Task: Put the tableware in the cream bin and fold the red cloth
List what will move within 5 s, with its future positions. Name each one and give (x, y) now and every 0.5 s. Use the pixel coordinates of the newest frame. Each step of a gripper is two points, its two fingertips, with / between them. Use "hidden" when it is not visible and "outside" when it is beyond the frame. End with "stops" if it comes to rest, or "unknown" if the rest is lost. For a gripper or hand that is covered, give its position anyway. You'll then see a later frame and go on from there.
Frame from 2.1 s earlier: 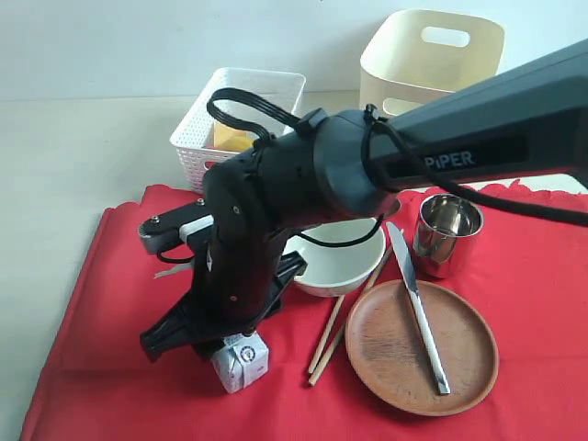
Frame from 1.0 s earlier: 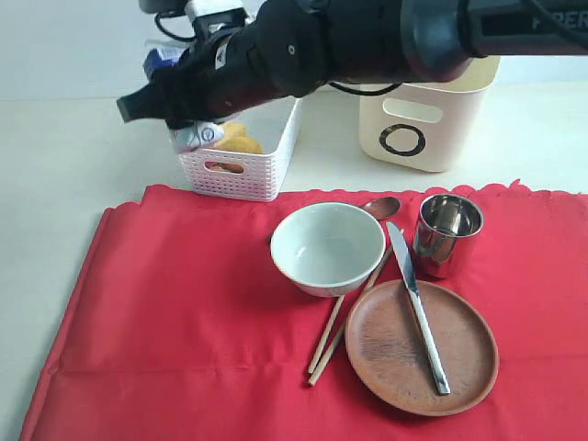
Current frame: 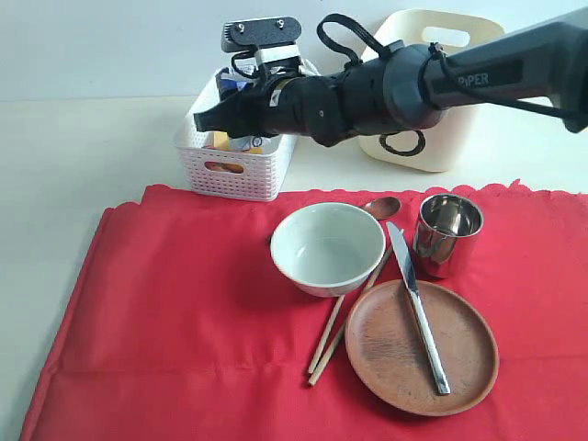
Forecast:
small blue and white milk carton: (240, 113) (243, 117) (257, 112) stops
steel cup: (447, 235) (447, 235) (447, 235) (447, 235) (447, 235) (447, 235) (447, 235) (446, 234) (443, 233) (444, 191) (451, 135)
robot's right gripper: (219, 111)/(253, 104) (209, 105)/(259, 96) (208, 77)/(261, 63) (328, 78)/(374, 29) (462, 108)/(516, 75) (463, 167)/(509, 139) (449, 214)/(488, 187) (455, 225)/(463, 219) (455, 223)/(459, 220) (460, 183)/(463, 181) (451, 47)/(456, 45)

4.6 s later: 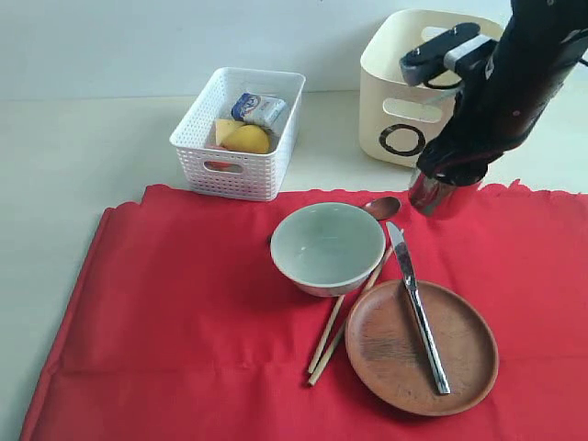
steel cup: (445, 181) (452, 124) (460, 67) (452, 73) (441, 96) (434, 85) (434, 85) (434, 85) hidden hidden hidden
robot's right gripper: (460, 166)/(464, 163) (448, 22)/(453, 20) (494, 37)/(499, 36) (459, 70)/(489, 69) (471, 63)/(524, 62) outside outside (367, 67)/(416, 56) (362, 93)/(408, 81) (356, 123)/(398, 108) (345, 164)/(382, 150)

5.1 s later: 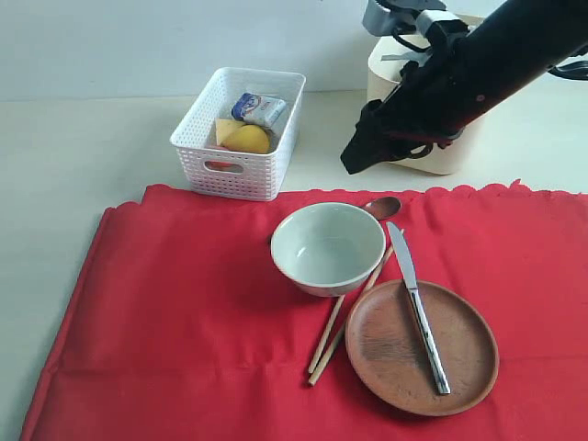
white ceramic bowl: (328, 249) (328, 249) (327, 249) (327, 249) (325, 237) (351, 185) (416, 99) (472, 33) (474, 44) (452, 103) (443, 124)
robot's right gripper: (345, 164)/(382, 150) (349, 167)/(387, 152) (348, 202)/(384, 189) (341, 228)/(378, 221) (358, 239)/(361, 238) (362, 152)/(365, 151) (456, 56)/(459, 57) (515, 34)/(518, 35) (518, 52)/(522, 53) (510, 47)/(534, 54) (501, 45)/(531, 55)

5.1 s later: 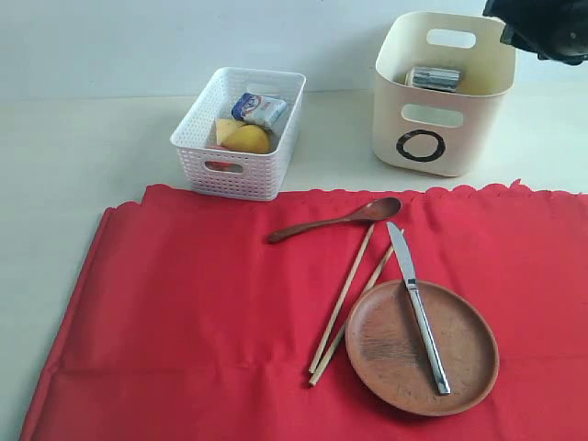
brown wooden spoon: (338, 220) (338, 220) (338, 220) (338, 220) (340, 225) (341, 230) (335, 204) (329, 145) (373, 63) (434, 16) (463, 52)
steel table knife: (418, 308) (418, 308) (418, 308) (418, 308) (418, 308) (417, 308) (411, 299) (397, 310) (389, 310) stops
robot's right gripper: (503, 31)/(533, 41) (467, 42)/(497, 51) (385, 137)/(412, 132) (320, 214)/(336, 192) (308, 234)/(330, 201) (314, 234)/(321, 219) (311, 202)/(313, 196) (302, 137)/(306, 131) (326, 26)/(332, 20) outside (457, 5)/(466, 3)

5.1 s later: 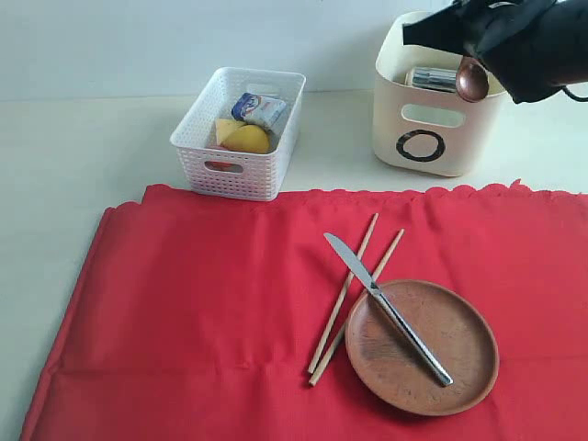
brown wooden spoon: (469, 60) (467, 74) (462, 66) (426, 106) (415, 103) stops
steel table knife: (388, 309) (388, 309) (388, 309) (388, 309) (388, 309) (388, 309) (388, 309) (387, 308) (386, 307) (384, 305) (386, 273)
robot's right gripper: (460, 19)/(469, 18) (453, 44)/(461, 43) (449, 31)/(458, 30) (426, 34)/(466, 31) (381, 8)/(421, 1) (394, 81)/(428, 62) (381, 212)/(408, 193) (395, 303)/(418, 277) (382, 330)/(407, 306) (383, 324)/(401, 308) (384, 327)/(399, 313)

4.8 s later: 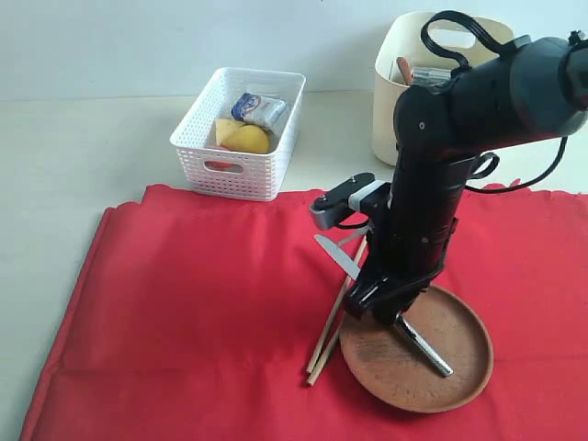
brown wooden spoon: (415, 103) (415, 103) (415, 103) (415, 103) (415, 103) (418, 103) (431, 106) (444, 109) (447, 109) stops
steel table knife: (383, 305) (391, 226) (399, 147) (424, 75) (451, 28) (445, 63) (440, 77) (435, 91) stops
robot's right gripper: (380, 328)/(397, 311) (388, 319)/(395, 312) (368, 230)/(376, 224) (444, 15)/(455, 13) (442, 26)/(451, 25) (429, 62)/(454, 59) (442, 28)/(480, 21) (459, 100)/(494, 88) (452, 204)/(481, 193) (445, 278)/(472, 269) (430, 292)/(453, 284)

